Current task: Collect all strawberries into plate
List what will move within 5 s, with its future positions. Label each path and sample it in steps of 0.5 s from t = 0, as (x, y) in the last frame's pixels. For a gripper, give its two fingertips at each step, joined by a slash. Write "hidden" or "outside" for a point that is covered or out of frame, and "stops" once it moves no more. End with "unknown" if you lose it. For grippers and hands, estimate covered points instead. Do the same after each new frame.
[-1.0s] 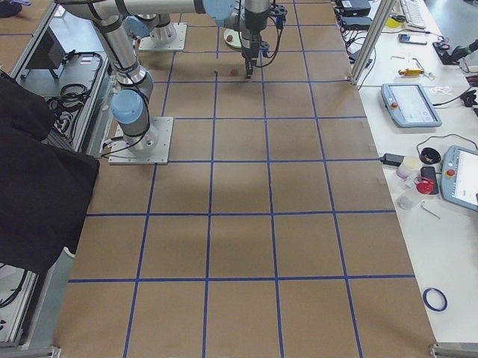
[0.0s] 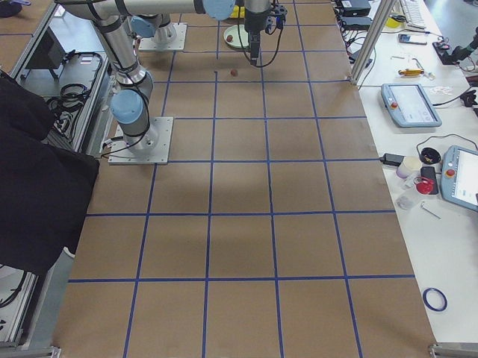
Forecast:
red strawberry: (234, 72) (234, 72) (234, 72) (234, 72) (234, 72) (234, 72) (234, 72) (235, 68) (237, 54) (239, 41) (239, 40)
robot's left gripper: (250, 47)/(250, 51) (240, 35)/(240, 39) (237, 34)/(236, 39) (242, 38)/(242, 49) (238, 56)/(238, 64) (237, 65)/(237, 73) (234, 69)/(235, 76) (234, 70)/(235, 74) (239, 57)/(239, 60) (238, 40)/(238, 43) (238, 38)/(238, 42)

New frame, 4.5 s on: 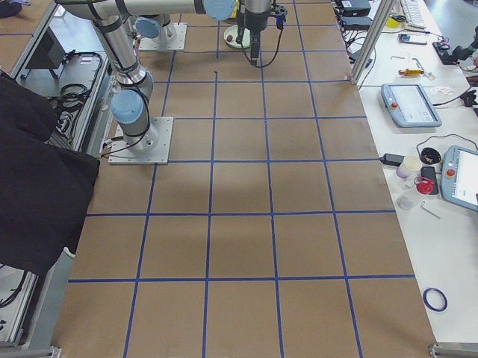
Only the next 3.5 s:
robot's left gripper: (239, 40)/(238, 44) (238, 38)/(238, 42) (244, 29)/(243, 39) (258, 4)/(257, 14) outside outside outside outside

